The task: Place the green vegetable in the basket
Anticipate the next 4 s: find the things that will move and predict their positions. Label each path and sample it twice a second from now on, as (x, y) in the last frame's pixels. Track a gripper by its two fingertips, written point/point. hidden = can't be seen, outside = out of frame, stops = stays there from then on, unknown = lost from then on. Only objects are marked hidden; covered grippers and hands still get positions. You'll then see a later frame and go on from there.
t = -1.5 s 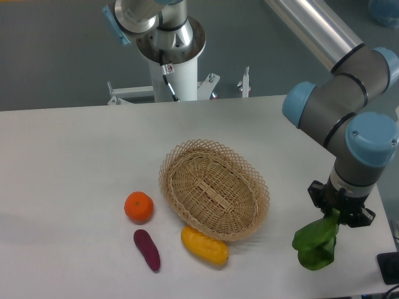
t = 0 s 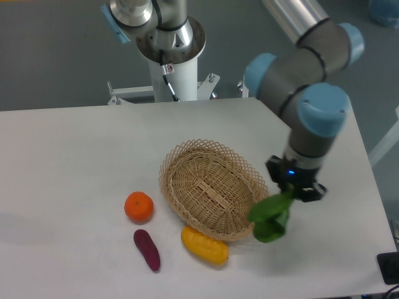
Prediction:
green bok choy: (274, 214) (228, 202) (201, 191) (198, 186) stops
gripper: (293, 198)/(286, 193) (250, 191)/(244, 185) (220, 181)/(213, 174) (224, 183)/(205, 162) (253, 193)/(227, 169) (307, 211)/(274, 189) (334, 218)/(299, 196) (355, 226)/(319, 204) (353, 226)/(317, 204)

